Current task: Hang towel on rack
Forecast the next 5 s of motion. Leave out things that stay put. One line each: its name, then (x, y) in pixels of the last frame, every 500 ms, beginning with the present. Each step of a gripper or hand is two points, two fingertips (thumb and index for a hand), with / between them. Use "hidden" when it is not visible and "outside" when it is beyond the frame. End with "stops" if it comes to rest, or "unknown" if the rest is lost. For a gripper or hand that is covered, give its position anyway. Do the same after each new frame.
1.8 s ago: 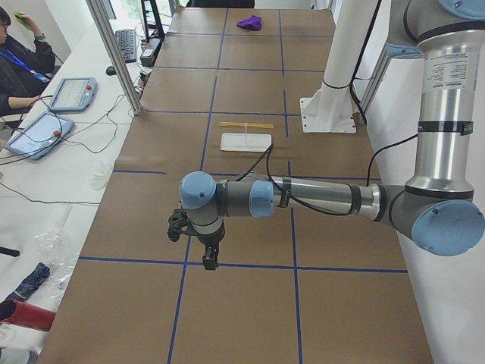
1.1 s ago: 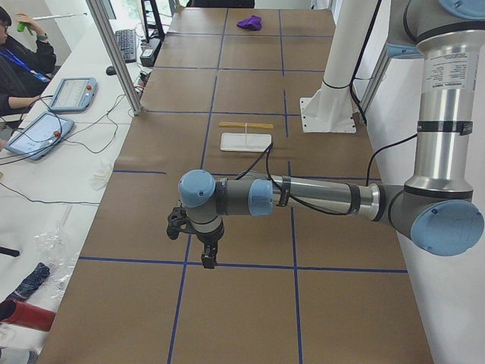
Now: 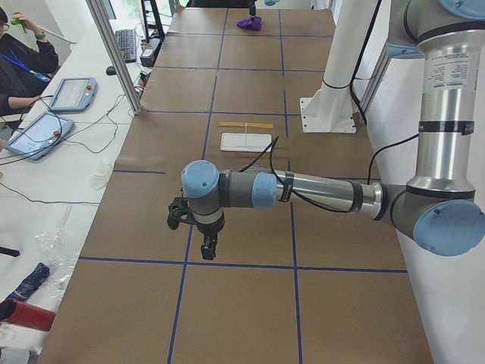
purple towel: (250, 24) (250, 24) (250, 24) (250, 24) (247, 23) (244, 21) (229, 24) (214, 27) (212, 38) (221, 55) (229, 64)
green-handled grabber stick: (39, 29) (33, 28) (28, 23) (24, 15) (21, 13) (18, 12) (18, 15) (17, 18) (16, 18) stops
hand on the right: (18, 23)/(12, 15) (19, 24)/(13, 15) (21, 23)/(16, 13) (23, 20)/(21, 11) (21, 20)/(20, 11) (18, 21)/(18, 12) (18, 21)/(17, 12) stops
robot's left gripper: (212, 255)/(218, 228) (212, 253)/(218, 226) (211, 251)/(217, 225) (210, 251)/(216, 224) (206, 249)/(213, 222) (203, 245)/(211, 218) (190, 234)/(201, 209) (177, 211)/(188, 187) (178, 175)/(187, 152) (182, 134)/(188, 112) (199, 103)/(202, 81)
robot's right gripper: (254, 22)/(252, 16) (255, 23)/(253, 17) (256, 26)/(254, 19) (255, 26)/(254, 22) (254, 25)/(254, 24) (247, 16)/(246, 15) (229, 1)/(229, 1) (212, 11)/(212, 11) (216, 31)/(215, 31) (227, 49)/(226, 48) (233, 54)/(232, 54)

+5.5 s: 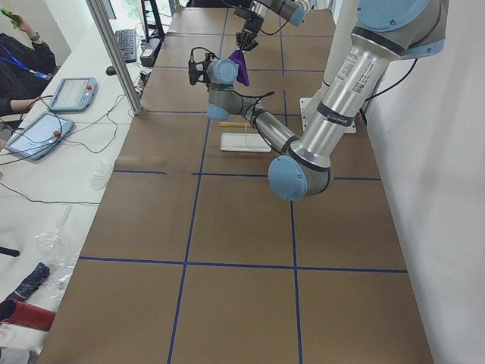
purple towel: (237, 69) (238, 70) (238, 71) (239, 71) (240, 71) (240, 71) (240, 72) (239, 76) (235, 85) hidden hidden
green-handled grabber stick: (11, 17) (14, 19) (17, 20) (18, 20) (17, 19) (17, 17) (22, 13) stops
hand on the right: (14, 22)/(11, 14) (14, 22)/(11, 13) (15, 21)/(11, 12) (15, 21)/(11, 12) (15, 21)/(12, 13) (16, 21)/(14, 12) (22, 19)/(21, 10) (25, 17)/(26, 9) (22, 17)/(28, 9) stops
robot's left gripper: (208, 84)/(207, 63) (218, 79)/(216, 58) (225, 73)/(223, 53) (227, 73)/(226, 53) (230, 74)/(229, 54) (232, 74)/(231, 56) (233, 68)/(233, 63) (233, 64)/(233, 64) (232, 64)/(232, 63) (228, 59)/(228, 58) (223, 52)/(223, 52)
robot's right gripper: (239, 59)/(239, 58) (242, 59)/(241, 58) (243, 59)/(242, 58) (243, 59)/(242, 59) (243, 59)/(242, 59) (243, 60)/(242, 59) (243, 60)/(242, 59) (243, 60)/(242, 59) (247, 61)/(239, 57) (256, 53)/(244, 47) (254, 43)/(244, 35)

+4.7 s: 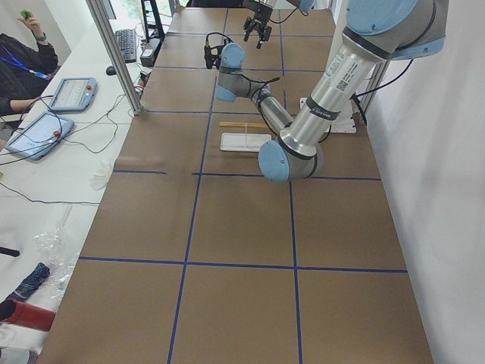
purple towel: hidden hidden (228, 83) (235, 91) (239, 102) (242, 113) (241, 120) (239, 127) stops
green-handled grabber stick: (25, 14) (25, 14) (25, 13) (45, 28) (37, 26) (30, 25) (30, 25) (29, 25) (26, 22) (28, 25) (30, 28)
hand on the right: (19, 20)/(26, 11) (22, 18)/(25, 10) (25, 17)/(25, 9) (27, 23)/(21, 16) (27, 24)/(21, 17) (27, 25)/(22, 17) (26, 26)/(22, 18) (26, 26)/(22, 19) (24, 25)/(20, 17) (26, 27)/(22, 20) (28, 29)/(23, 22)
robot's left gripper: (227, 56)/(227, 56) (220, 52)/(220, 52) (218, 61)/(218, 61) (228, 74)/(227, 74) (234, 85)/(234, 85) (233, 101)/(233, 100) (232, 115)/(232, 115) (234, 125)/(232, 118) (236, 129)/(232, 110) (227, 128)/(225, 110) (214, 127)/(216, 110)
robot's right gripper: (258, 50)/(246, 43) (250, 38)/(241, 30) (241, 33)/(235, 25) (240, 33)/(235, 24) (239, 34)/(234, 25) (239, 34)/(234, 26) (238, 35)/(233, 26) (238, 35)/(233, 27) (238, 34)/(234, 26) (239, 29)/(236, 20) (242, 20)/(239, 11)

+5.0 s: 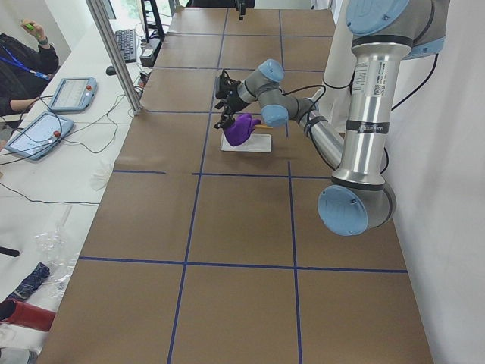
green-handled grabber stick: (30, 27) (33, 32) (36, 37) (36, 39) (35, 42) (34, 45) (34, 39) (37, 46) (37, 47) (36, 45) (32, 38)
hand on the right: (27, 29)/(23, 22) (30, 33)/(26, 27) (34, 37)/(29, 31) (36, 41)/(32, 35) (39, 45)/(35, 38) (41, 48)/(37, 41) (35, 43)/(34, 36) (41, 50)/(39, 43) (42, 51)/(39, 44) (41, 49)/(38, 42) (35, 44)/(33, 36)
robot's left gripper: (216, 127)/(217, 109) (209, 131)/(213, 115) (222, 129)/(226, 114) (214, 145)/(223, 132) (194, 197)/(206, 178) (196, 246)/(209, 222) (206, 265)/(215, 239) (208, 267)/(215, 240) (208, 264)/(212, 238) (210, 260)/(213, 233) (210, 256)/(213, 229)
robot's right gripper: (242, 21)/(239, 12) (245, 11)/(241, 2) (245, 8)/(243, 1) (244, 7)/outside (245, 7)/(244, 1) (244, 10)/(243, 5) (244, 11)/(243, 5) (244, 10)/(243, 5) (244, 10)/(244, 5) (244, 8)/(244, 3) (243, 3)/outside

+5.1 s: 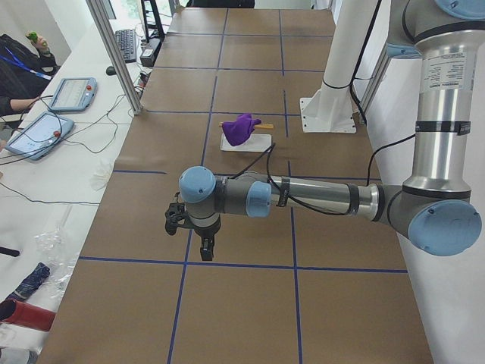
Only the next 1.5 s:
green-handled grabber stick: (32, 36) (39, 47) stops
hand on the right: (33, 42)/(32, 35) (41, 49)/(37, 42) stops

